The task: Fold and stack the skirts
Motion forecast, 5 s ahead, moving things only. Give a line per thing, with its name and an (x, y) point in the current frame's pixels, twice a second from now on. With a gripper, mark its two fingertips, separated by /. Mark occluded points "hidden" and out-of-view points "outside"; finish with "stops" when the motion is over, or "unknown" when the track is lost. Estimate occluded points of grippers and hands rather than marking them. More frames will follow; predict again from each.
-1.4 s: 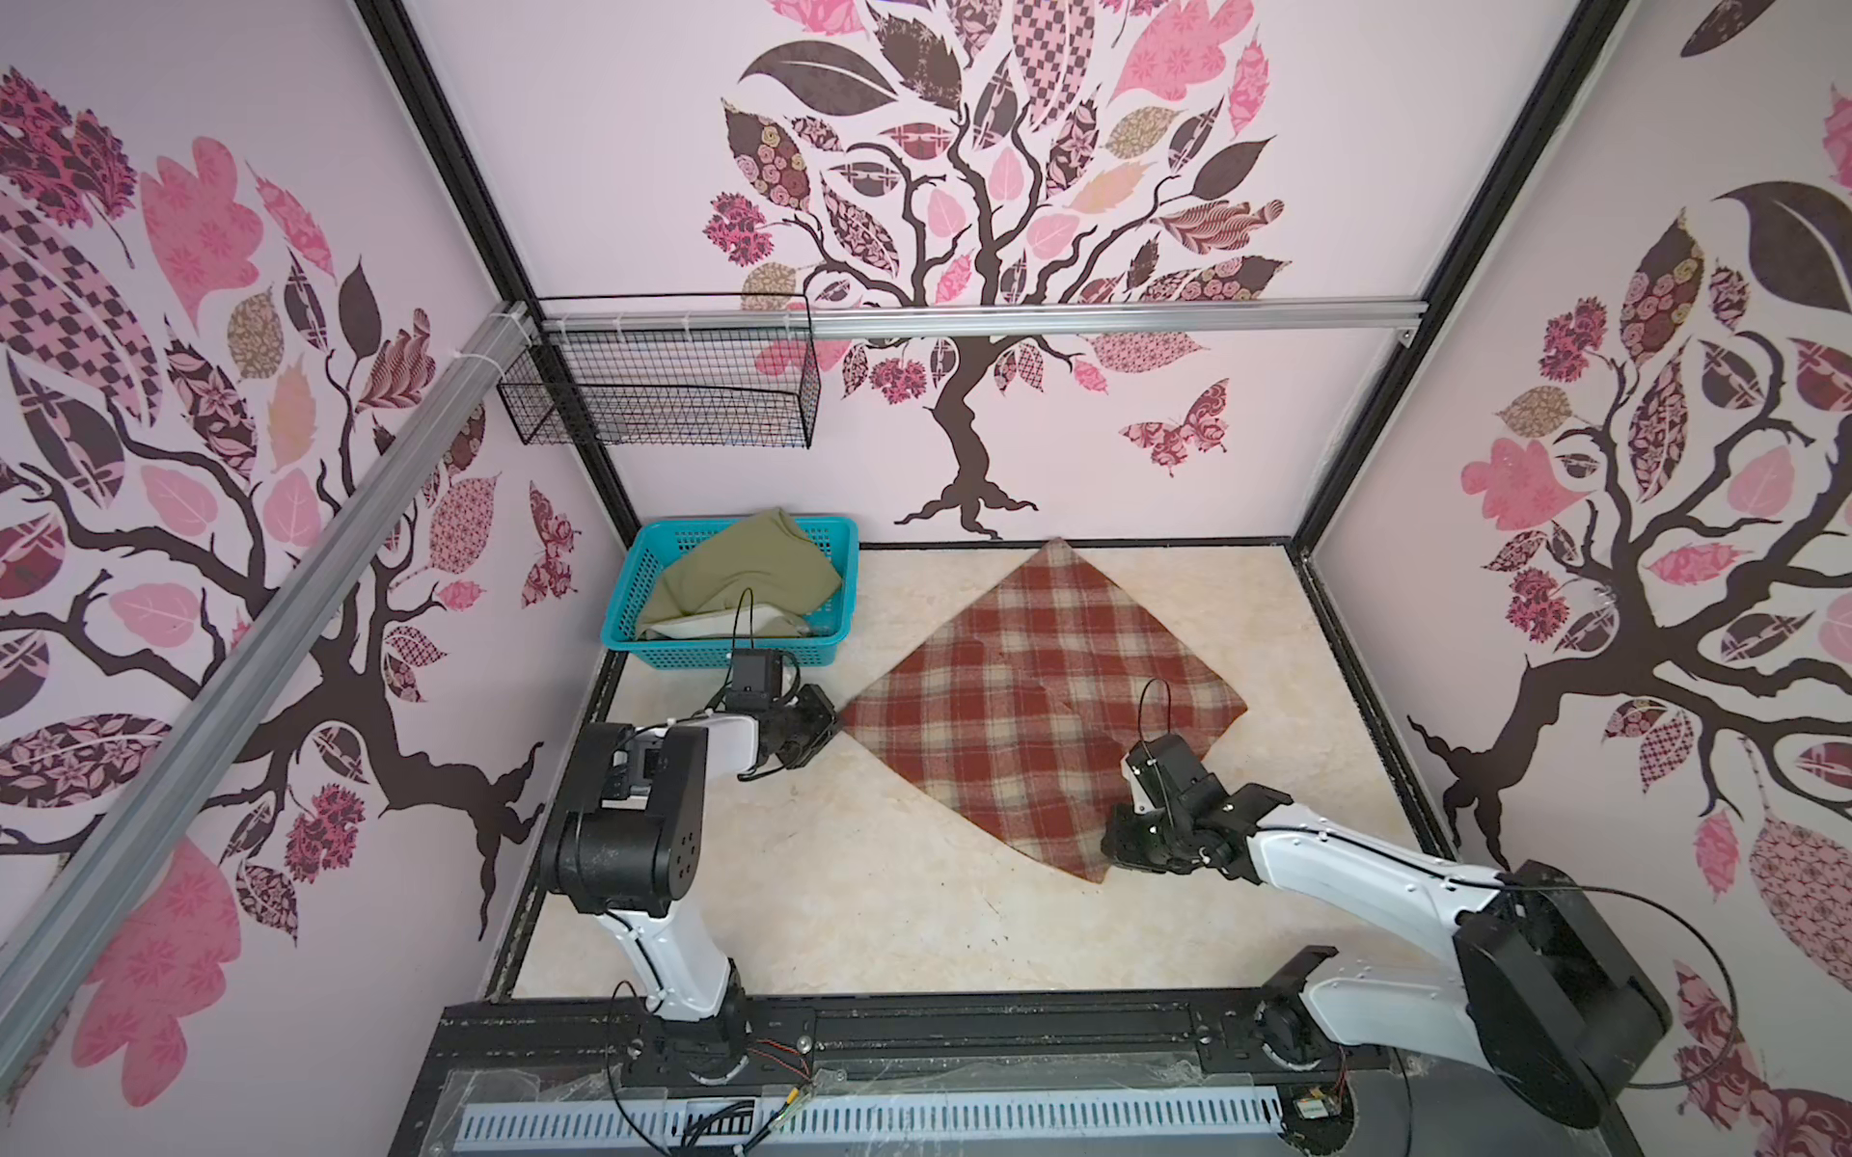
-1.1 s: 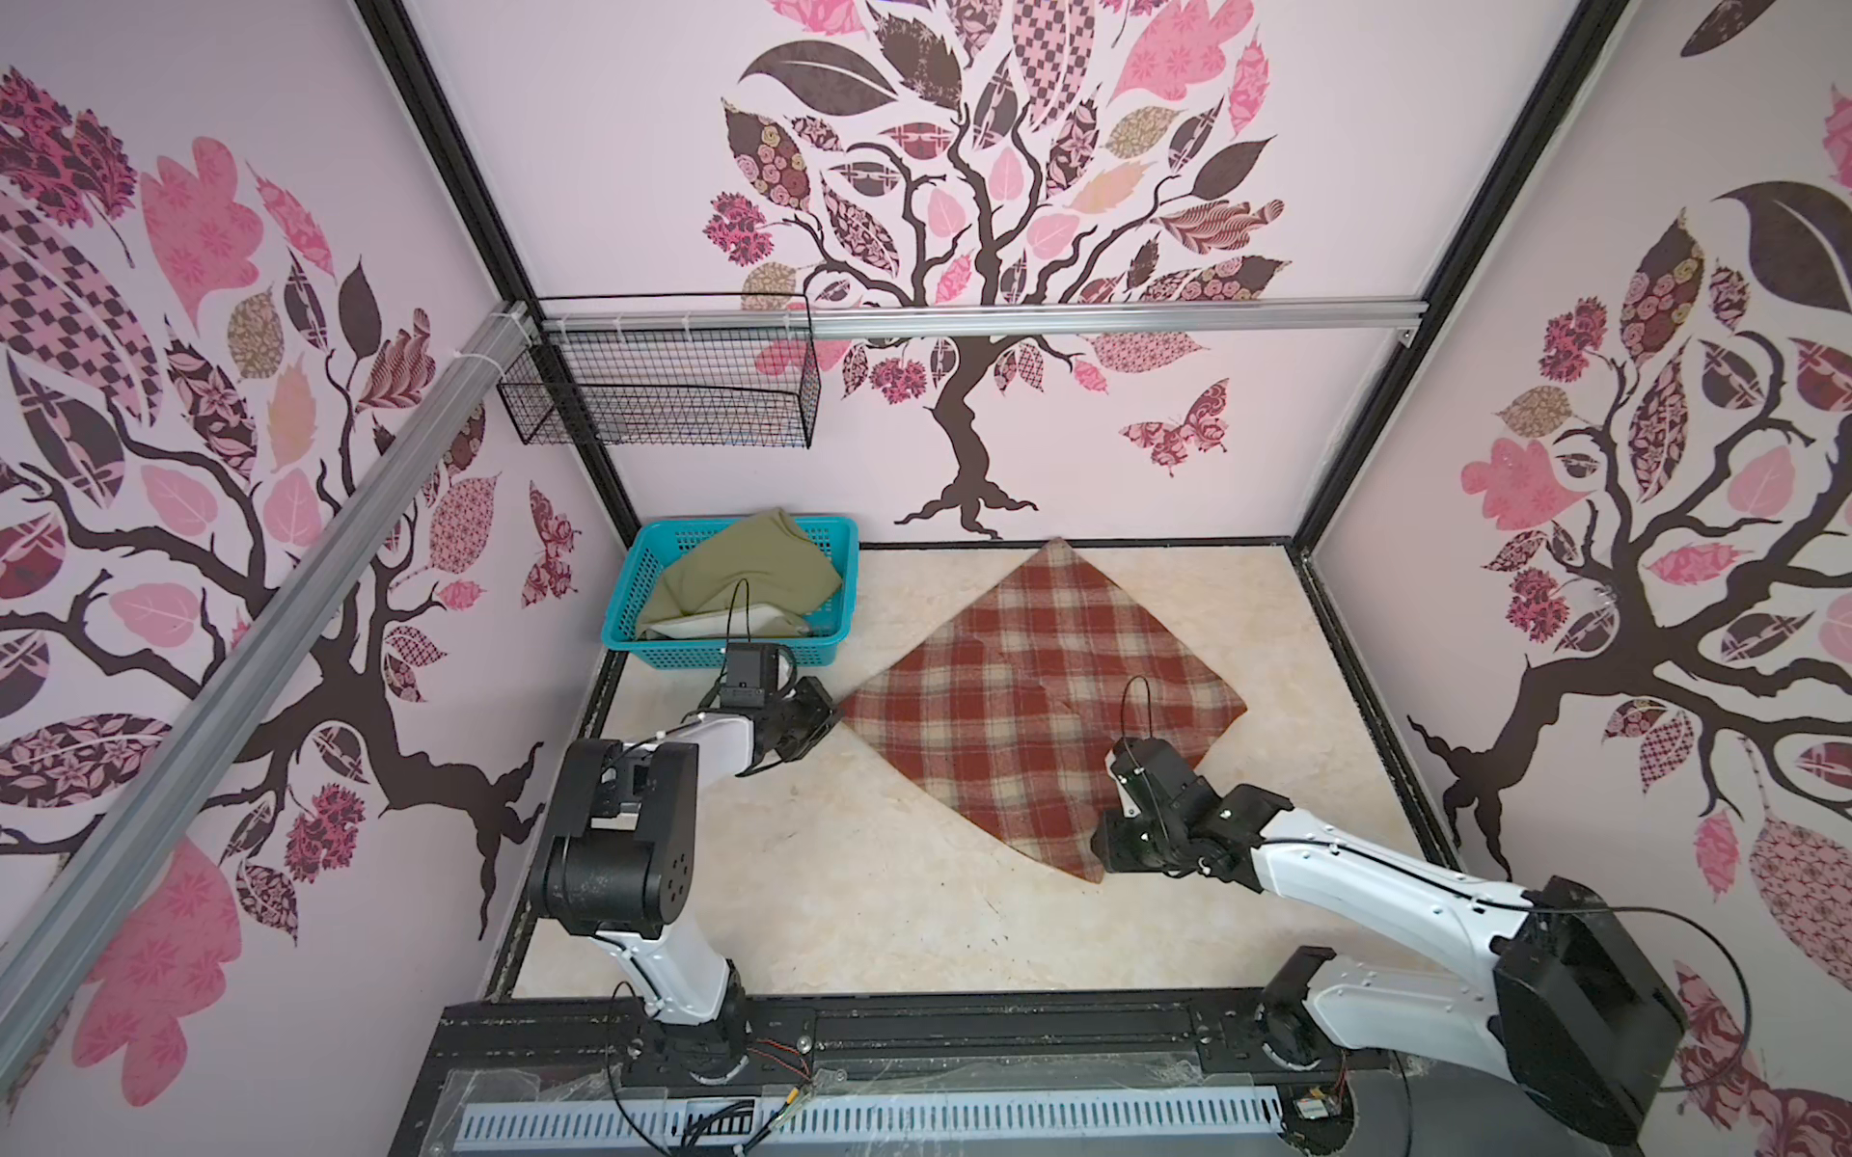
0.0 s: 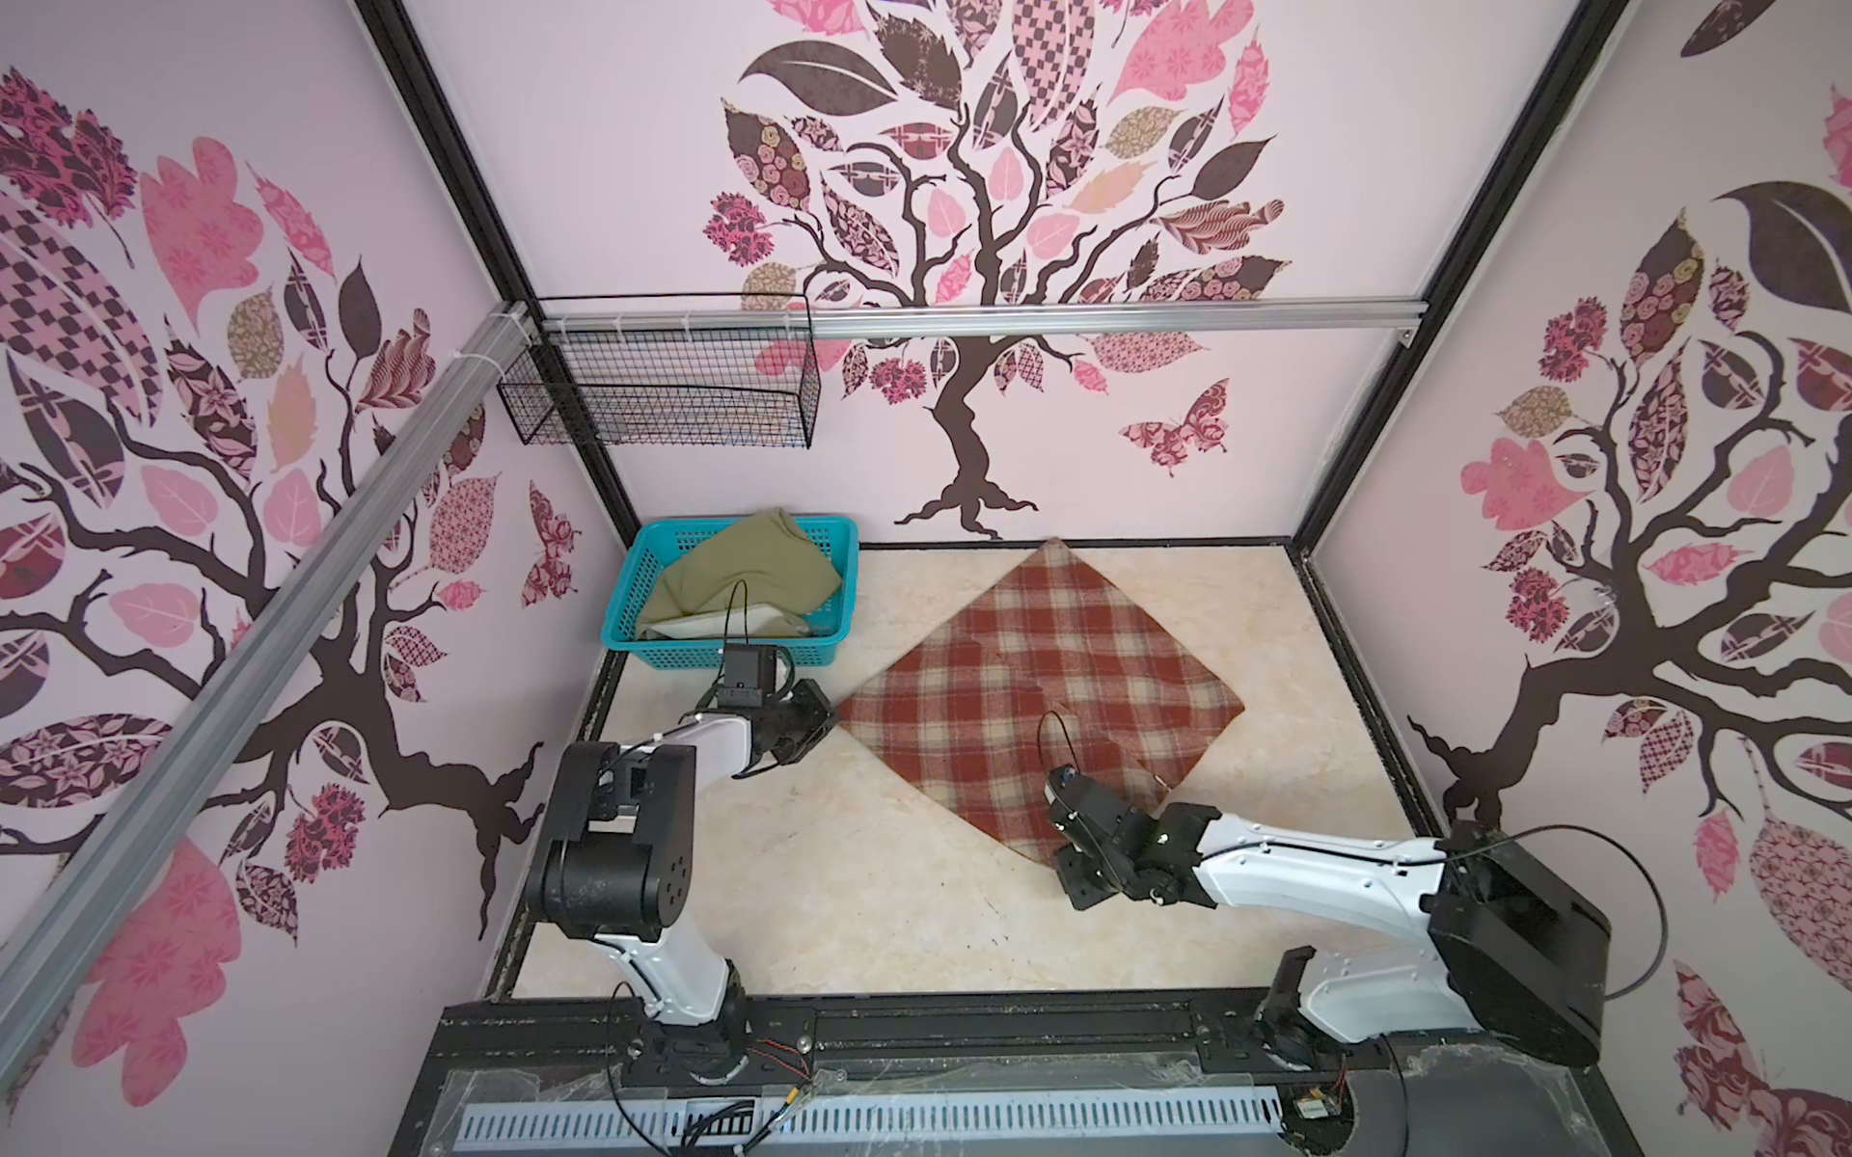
red plaid skirt: (1045, 709) (1040, 711) (1034, 713) (1023, 714) (991, 717) (971, 734) (951, 756) (937, 772) (940, 767) stops
robot's left gripper: (835, 716)/(836, 715) (830, 715)/(830, 714) (826, 710)/(826, 710) (806, 679)/(807, 679) (784, 677)/(784, 677) (763, 681)/(764, 681) (743, 692)/(743, 692) (730, 695)/(731, 695) (756, 672)/(756, 672) (810, 624)/(810, 623) (866, 601)/(867, 601)
robot's right gripper: (1060, 874)/(1084, 862) (1055, 882)/(1078, 869) (1054, 879)/(1058, 878) (1038, 884)/(1040, 882) (1029, 888)/(1032, 886) (1013, 907)/(1015, 904) (993, 938)/(995, 935) (980, 964)/(982, 961) (988, 930)/(990, 928) (1020, 874)/(1022, 872) (1046, 845)/(1049, 844)

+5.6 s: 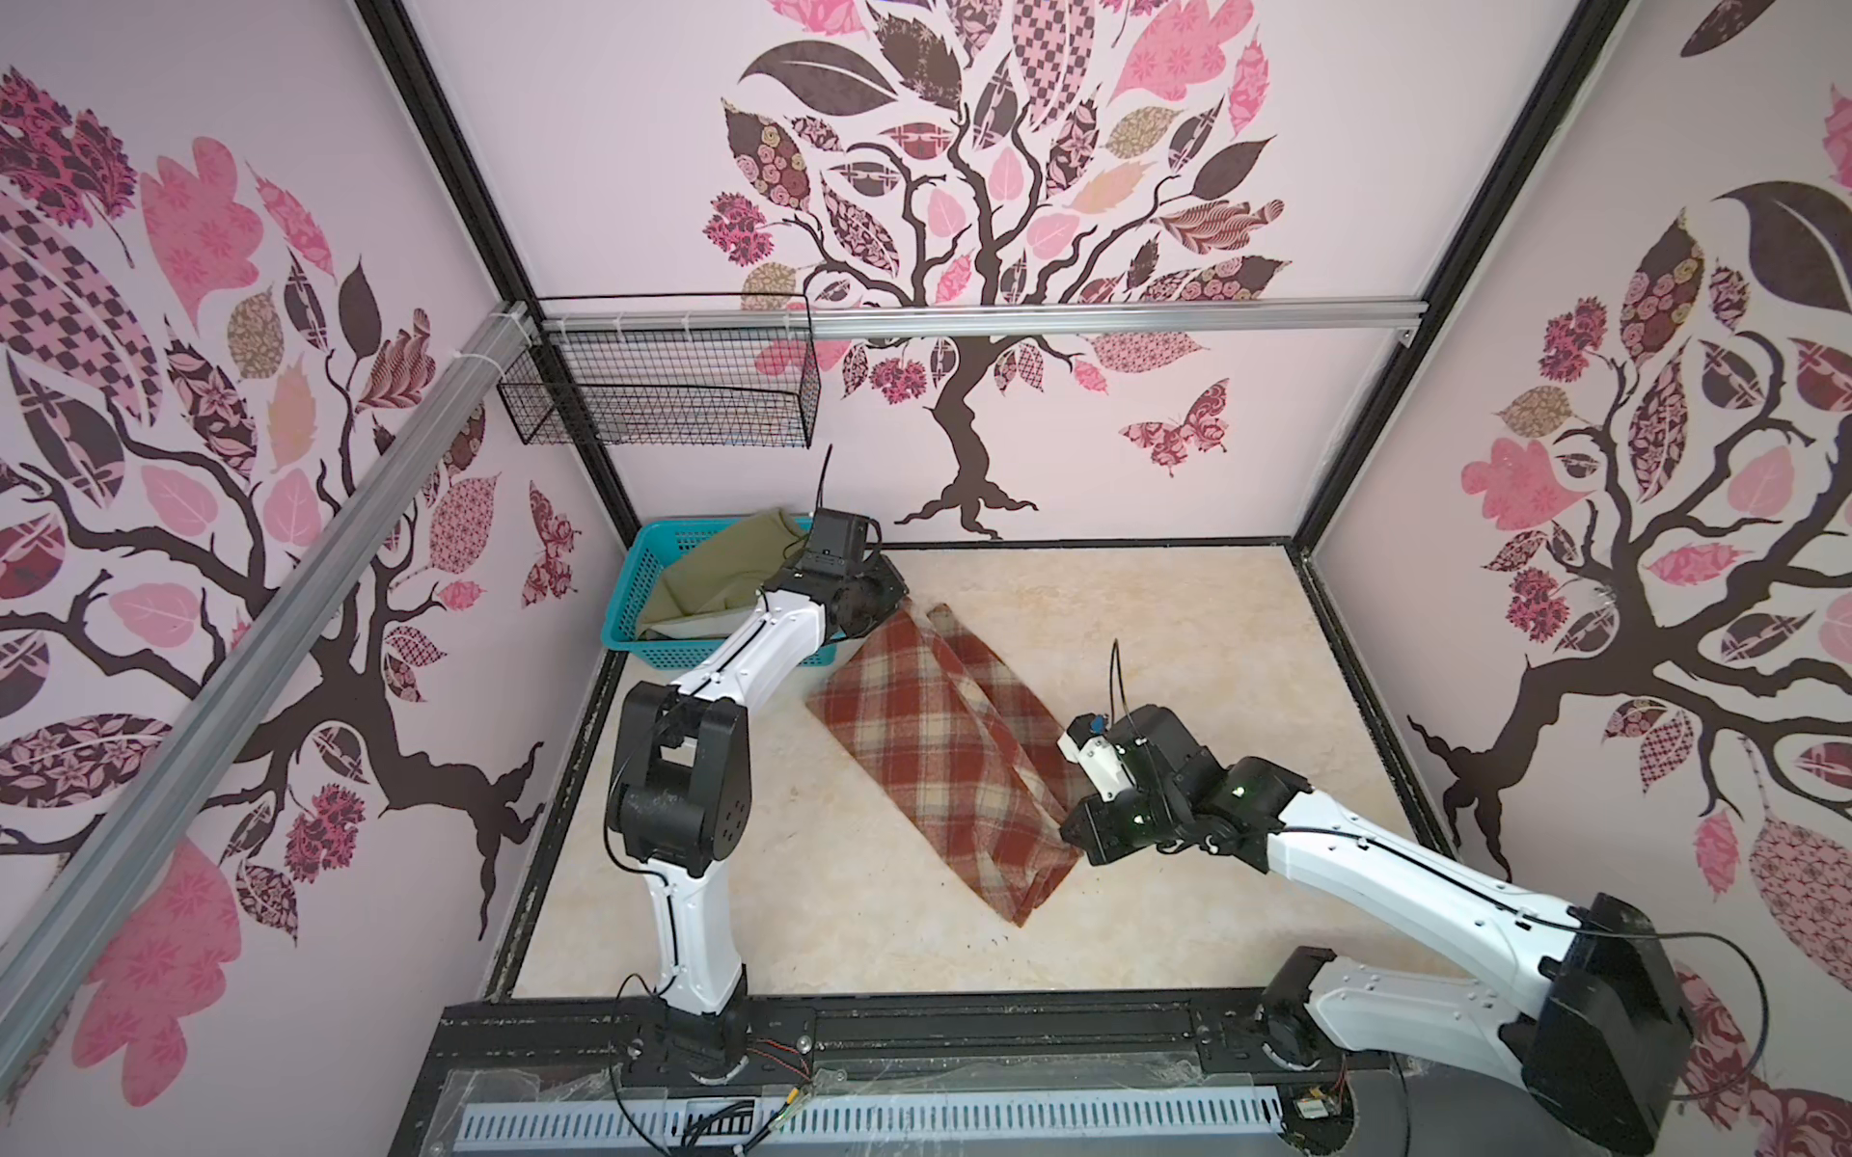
red plaid skirt: (952, 752) (958, 740) (958, 726) (956, 719) (955, 712) (942, 742) (929, 772) stops
robot's left gripper: (894, 593)/(894, 593) (903, 584)/(904, 584) (902, 575)/(902, 574) (898, 567)/(898, 567) (837, 560)/(838, 559) (776, 616)/(777, 616) (745, 647)/(746, 647) (782, 645)/(783, 644) (836, 610)/(837, 609) (863, 619)/(863, 619) (869, 613)/(870, 612)
robot's right gripper: (1063, 834)/(1065, 833) (1063, 811)/(1066, 810) (1060, 785)/(1063, 785) (1066, 783)/(1069, 782) (1041, 831)/(1043, 829) (1010, 897)/(1013, 895) (988, 930)/(991, 927) (1001, 886)/(1003, 884) (1041, 836)/(1044, 835) (1054, 842)/(1057, 841) (1058, 832)/(1061, 831)

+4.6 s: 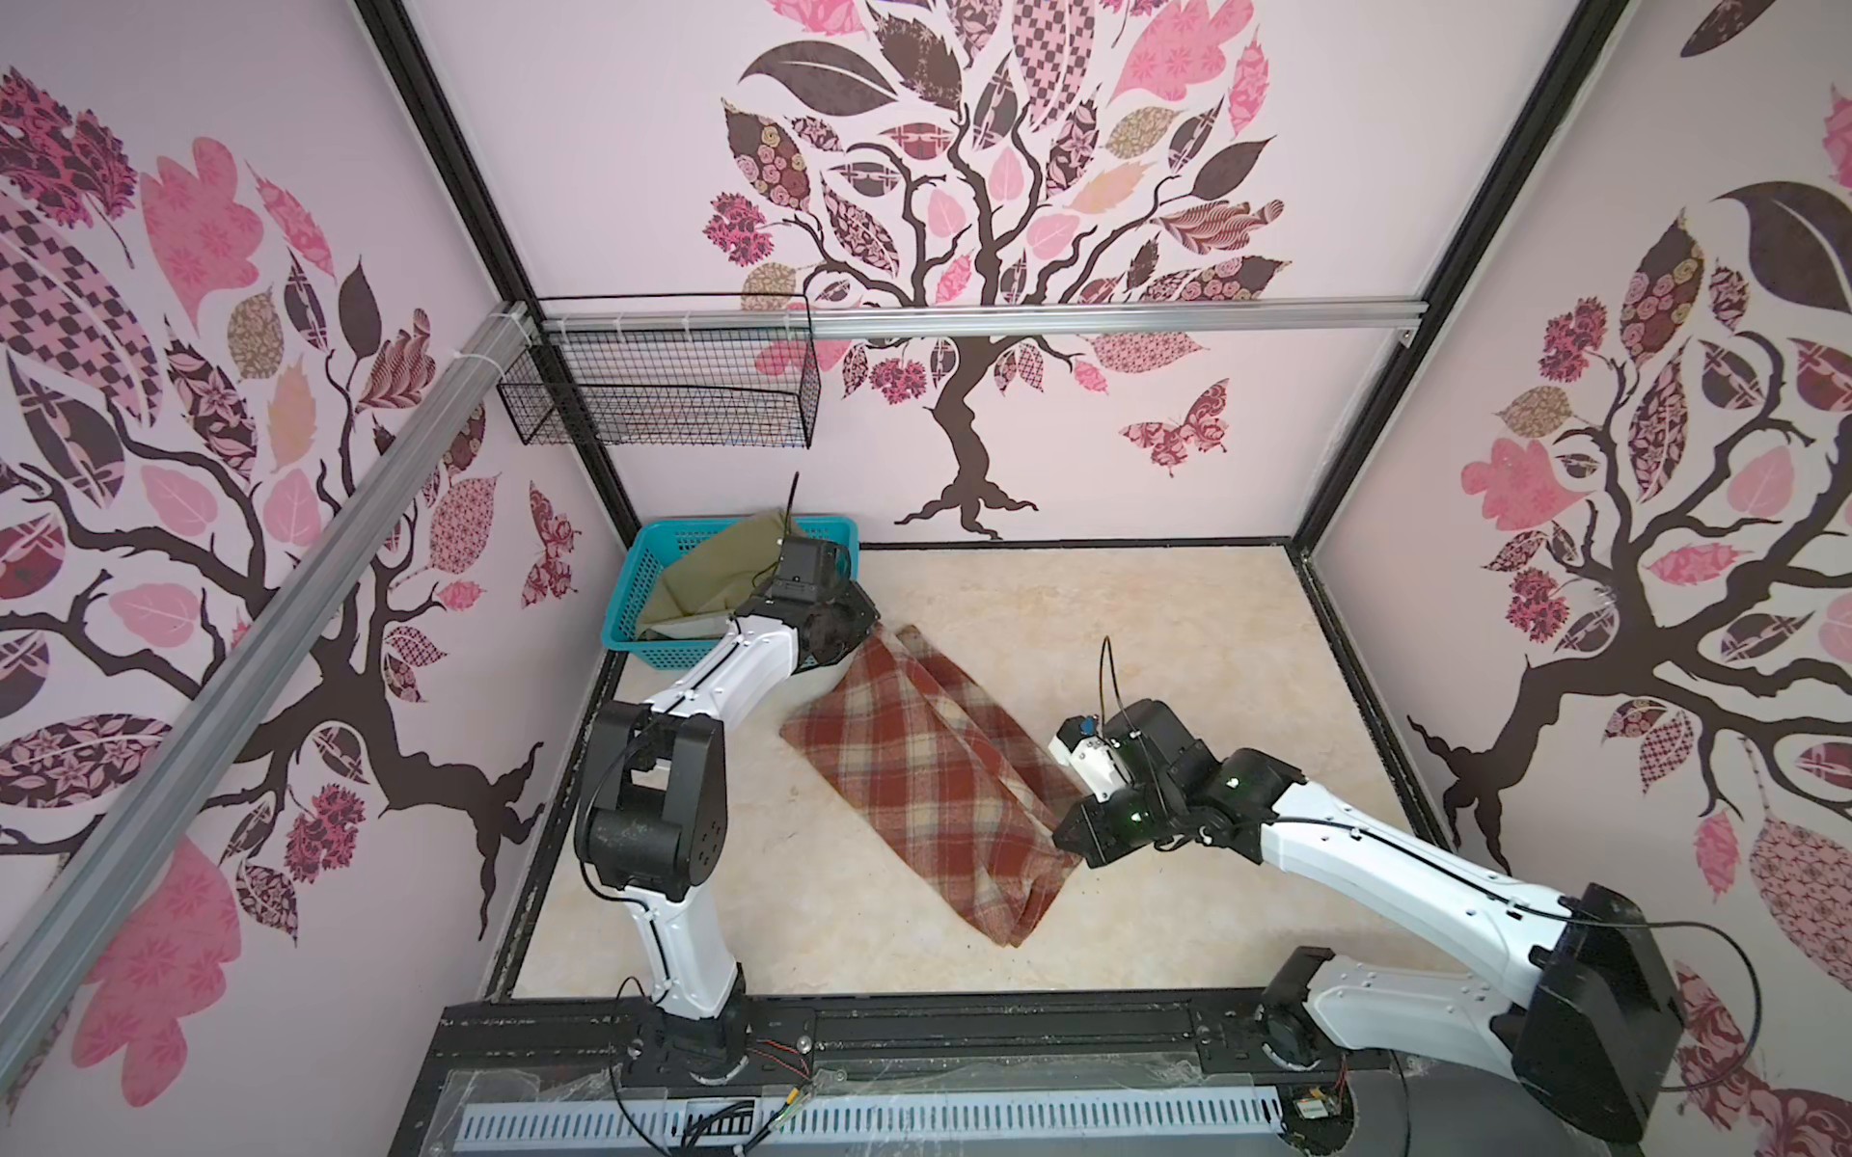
red plaid skirt: (935, 775) (936, 768) (937, 761) (937, 760) (935, 756) (937, 750) (942, 745) (946, 740) (949, 735) (952, 730) (958, 720)
robot's left gripper: (865, 620)/(866, 619) (870, 616)/(870, 615) (874, 613)/(874, 612) (877, 619)/(878, 619) (875, 615)/(875, 614) (875, 614)/(875, 613) (874, 613)/(875, 613) (875, 609)/(875, 609) (876, 605)/(876, 605) (879, 602)/(880, 602) (881, 588)/(890, 579)
robot's right gripper: (1056, 840)/(1058, 839) (1059, 831)/(1062, 830) (1062, 814)/(1064, 813) (1055, 820)/(1080, 812) (1067, 816)/(1079, 811) (1076, 787)/(1079, 786) (1090, 779)/(1094, 777) (1099, 767)/(1103, 766) (1103, 752)/(1106, 751) (1097, 750)/(1101, 748) (1093, 739)/(1117, 731)

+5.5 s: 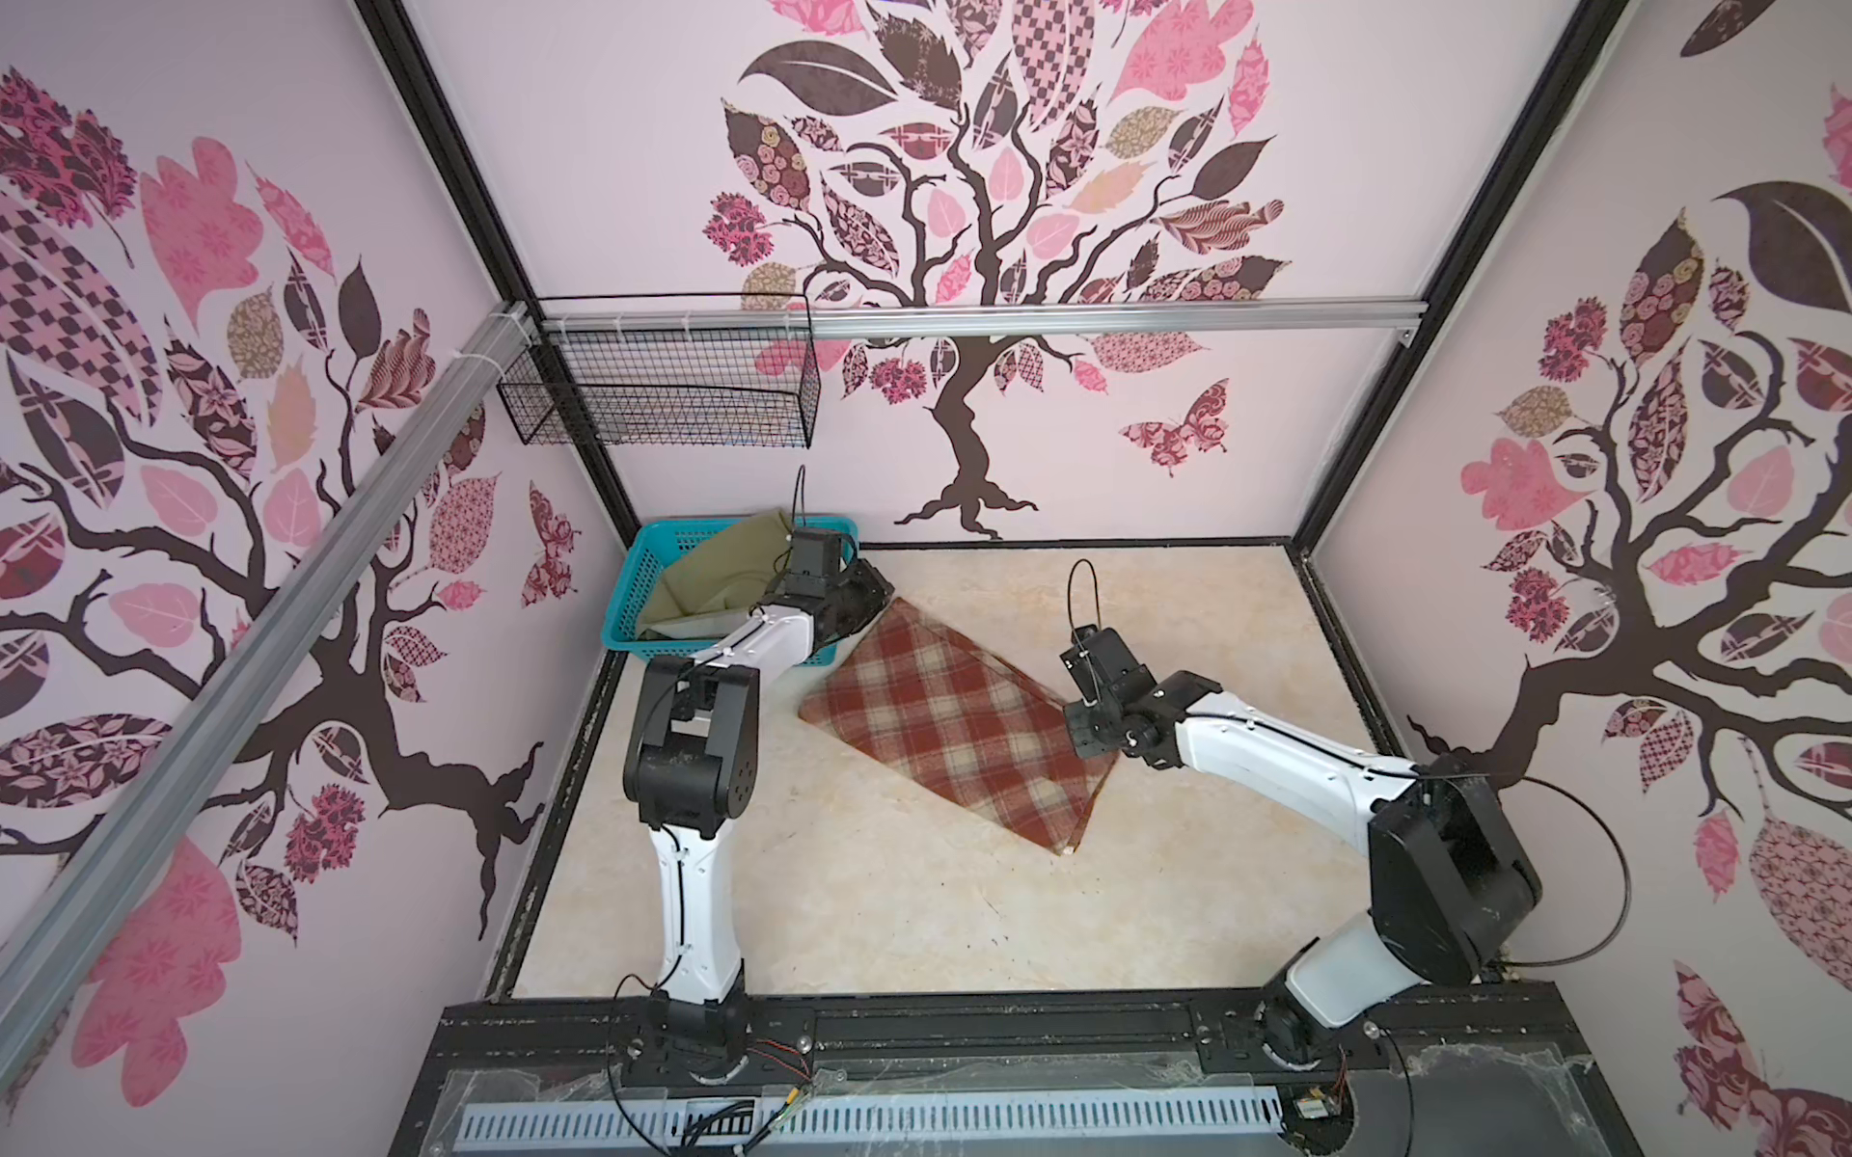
red plaid skirt: (958, 720) (958, 720) (969, 720) (980, 726) (973, 751) (963, 762) stops
robot's left gripper: (885, 589)/(889, 585) (905, 642)/(908, 639) (891, 705)/(894, 703) (891, 741)/(895, 739) (895, 789)/(899, 788) (874, 764)/(877, 763) (861, 780)/(862, 779) (848, 788)/(848, 788) (862, 757)/(863, 756) (948, 731)/(950, 731) (1002, 759)/(1004, 759)
robot's right gripper: (1091, 720)/(1096, 718) (1090, 758)/(1091, 758) (1103, 758)/(1104, 758) (1102, 753)/(1103, 753) (1092, 754)/(1093, 754) (1073, 805)/(1075, 805) (1083, 830)/(1085, 830) (1085, 836)/(1086, 836) (1066, 841)/(1071, 840) (1095, 767)/(1116, 771) (1102, 776)/(1128, 788)

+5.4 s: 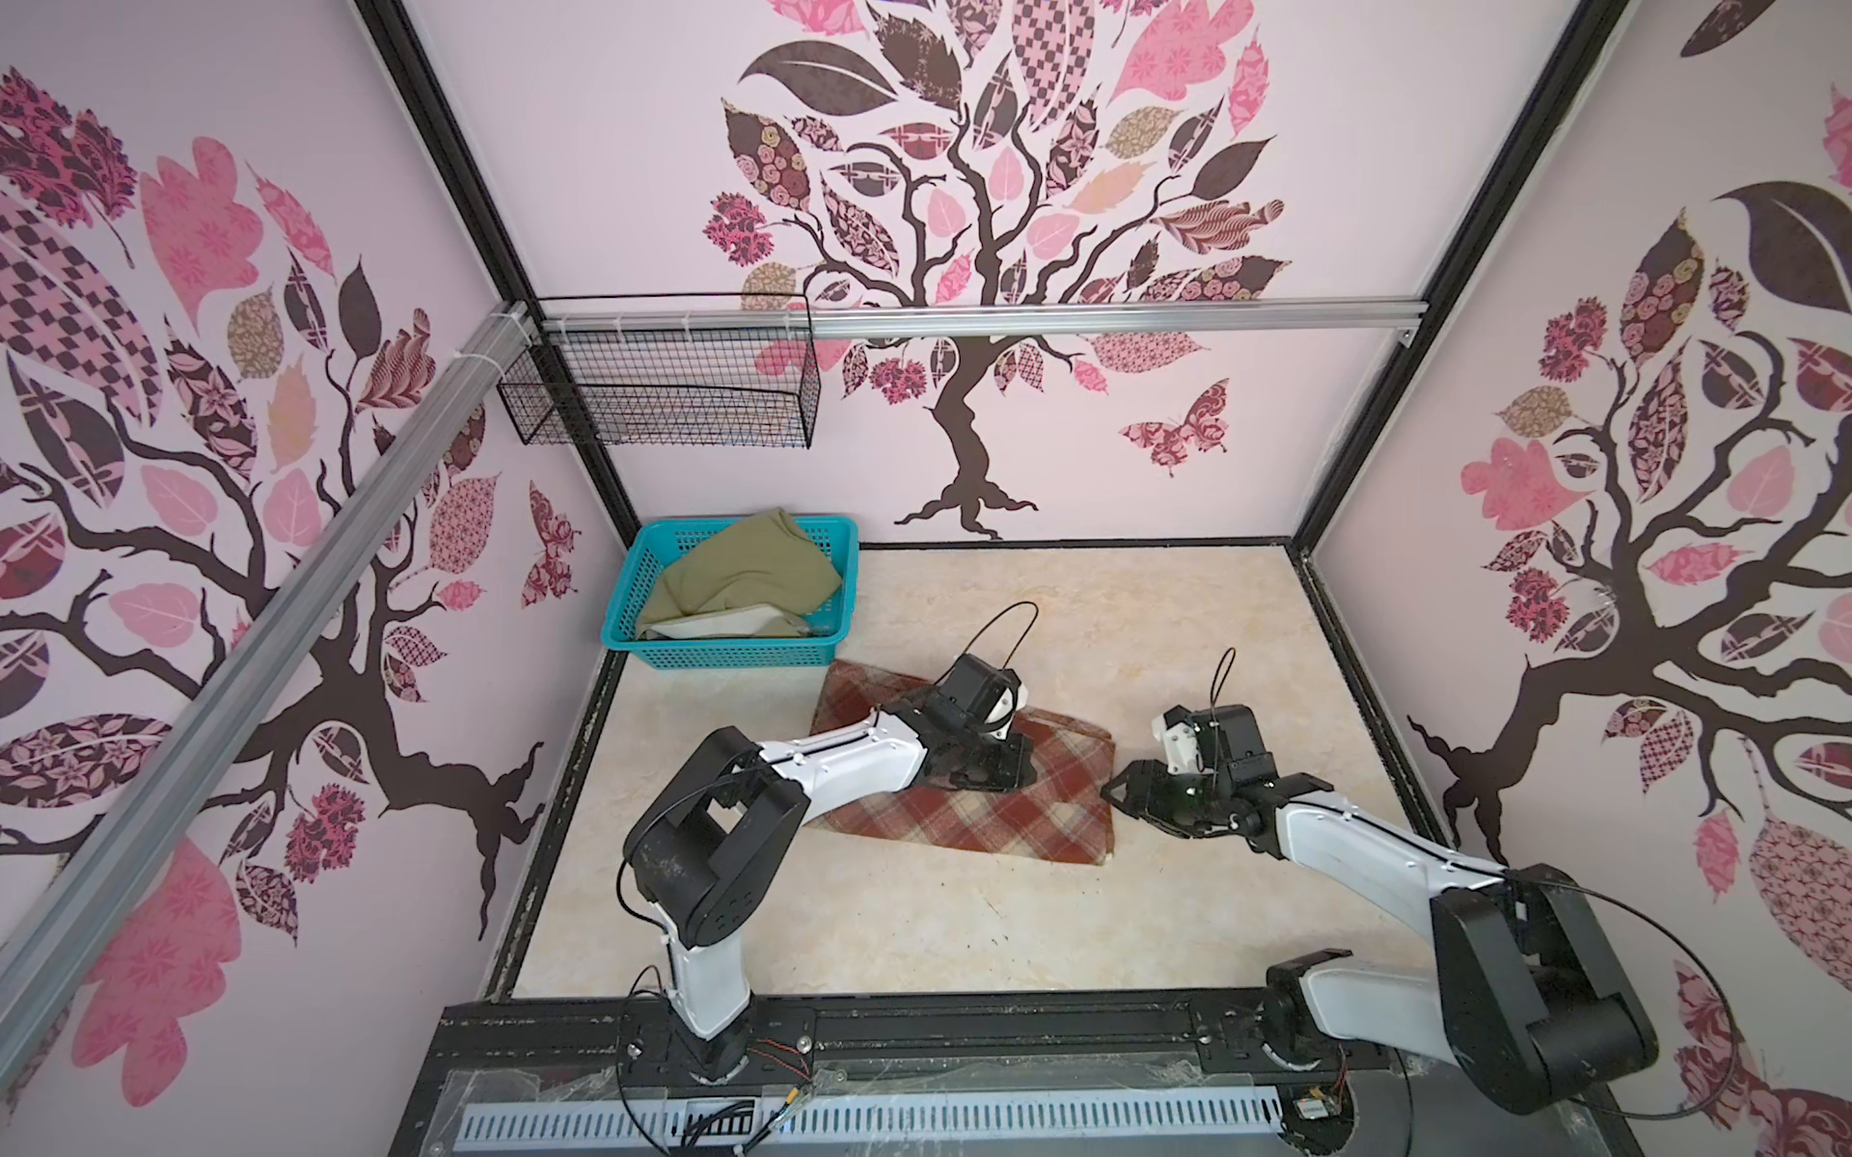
robot's right gripper: (1101, 793)/(1129, 806) (1095, 761)/(1122, 774) (1103, 750)/(1107, 751) (1091, 737)/(1093, 738) (1090, 727)/(1096, 728) (1092, 739)/(1120, 748) (1091, 774)/(1118, 784) (1088, 772)/(1112, 782) (1085, 768)/(1105, 777) (1079, 768)/(1097, 776) (1069, 767)/(1085, 775)

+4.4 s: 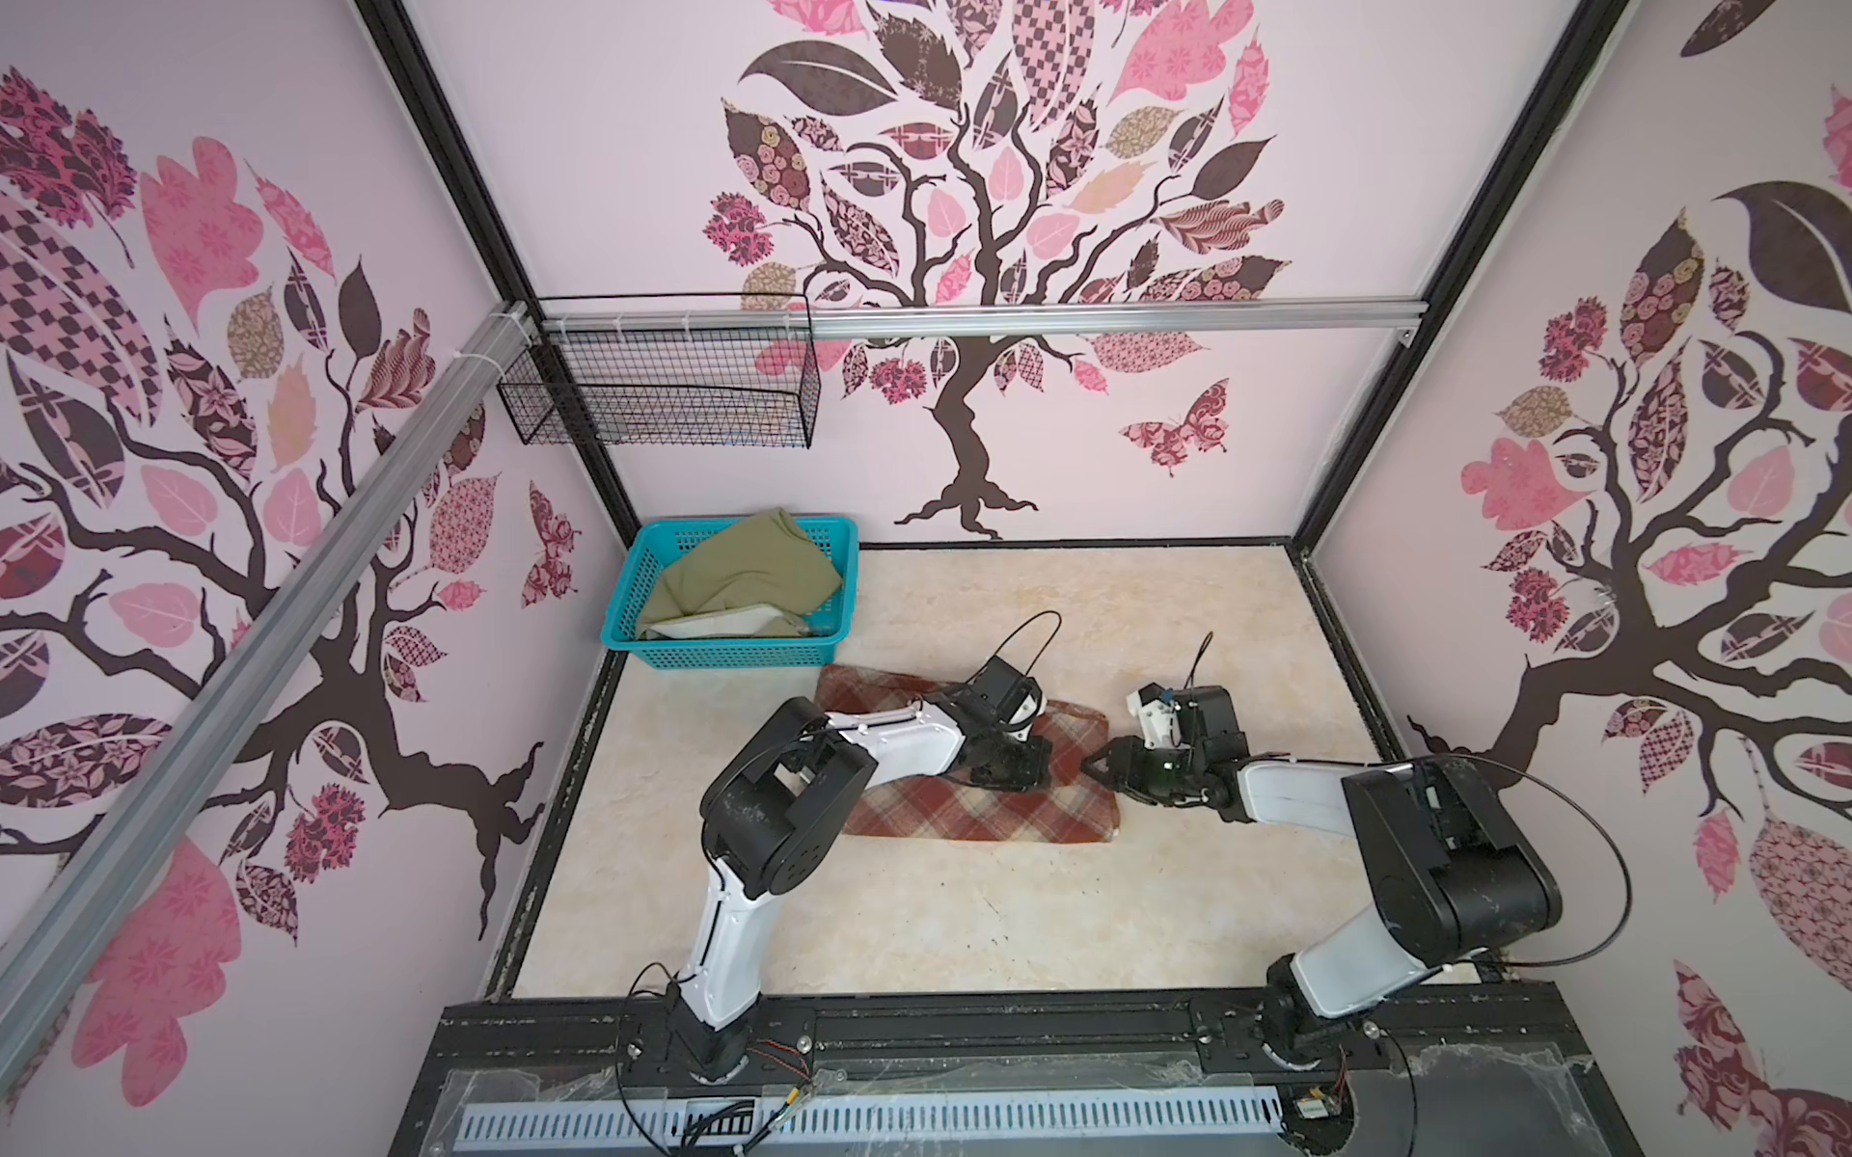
red plaid skirt: (958, 761) (958, 761) (958, 761) (958, 761) (973, 755) (998, 745) (1023, 736) (1051, 738) (1081, 752) (1096, 763) (1101, 765)
robot's left gripper: (1045, 782)/(1046, 782) (1046, 781)/(1047, 781) (1046, 781)/(1047, 781) (1048, 780)/(1048, 780) (1041, 775)/(1041, 775) (961, 735)/(962, 735) (916, 746)/(917, 746) (969, 767)/(970, 767) (1018, 796)/(1018, 796) (1051, 801)/(1051, 801) (1053, 801)/(1054, 801)
robot's right gripper: (1081, 768)/(1098, 776) (1071, 768)/(1087, 776) (1068, 770)/(1080, 776) (1056, 768)/(1068, 775) (1066, 776)/(1070, 778) (1097, 747)/(1103, 750) (1130, 717)/(1137, 719) (1137, 701)/(1145, 702) (1143, 700)/(1150, 700) stops

